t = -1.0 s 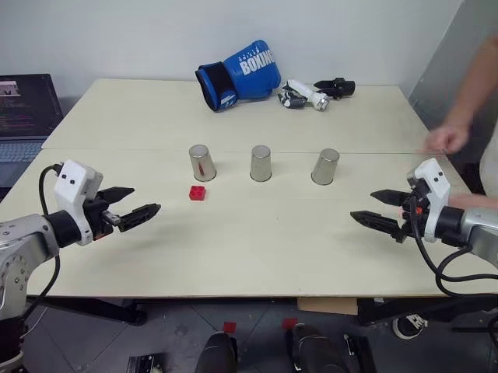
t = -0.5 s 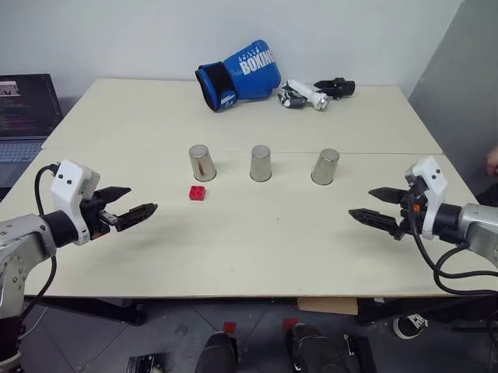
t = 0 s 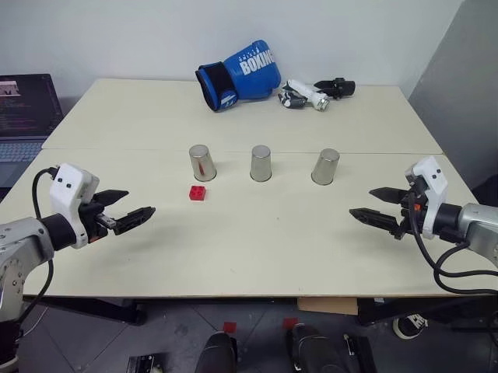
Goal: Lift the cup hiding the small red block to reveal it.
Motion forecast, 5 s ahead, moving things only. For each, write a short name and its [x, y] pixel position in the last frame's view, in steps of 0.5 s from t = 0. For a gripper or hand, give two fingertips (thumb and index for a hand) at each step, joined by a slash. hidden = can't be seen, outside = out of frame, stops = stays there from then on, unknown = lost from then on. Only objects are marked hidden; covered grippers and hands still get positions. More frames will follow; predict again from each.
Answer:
small red block: [198, 193] [198, 193] hidden hidden hidden hidden hidden hidden hidden hidden [237, 179]
steel cup: [202, 163] [202, 163] [198, 176] [197, 180] [250, 159] [250, 169] [247, 169] [244, 169] [243, 169] [240, 170] [272, 142]
steel cup: [261, 163] [261, 163] [261, 163] [261, 163] [198, 169] [195, 168] [192, 168] [188, 169] stops
left gripper: [129, 192]/[156, 209] [126, 191]/[153, 208] [124, 191]/[151, 208] [123, 190]/[150, 207] [123, 186]/[150, 204] [130, 196]/[156, 215] [182, 206]/[206, 229] [180, 206]/[205, 228] [186, 201]/[210, 224] [185, 200]/[210, 224] [184, 206]/[209, 228]
right gripper: [369, 192]/[349, 211] [369, 192]/[349, 211] [368, 189]/[349, 208] [369, 187]/[348, 206] [369, 187]/[349, 205] [352, 197]/[334, 216] [275, 176]/[254, 190] [254, 169]/[237, 184] [248, 165]/[227, 176] [247, 158]/[228, 166] [277, 128]/[259, 136]
hand on the left: outside [454, 111]/[436, 113] [316, 156]/[293, 154] [209, 185]/[184, 181] [258, 151]/[239, 157] [286, 152]/[266, 149] [437, 152]/[430, 148] outside outside outside outside
hand on the right: outside outside outside [279, 148]/[265, 159] [202, 164]/[184, 173] [212, 87]/[202, 96] outside outside outside outside outside

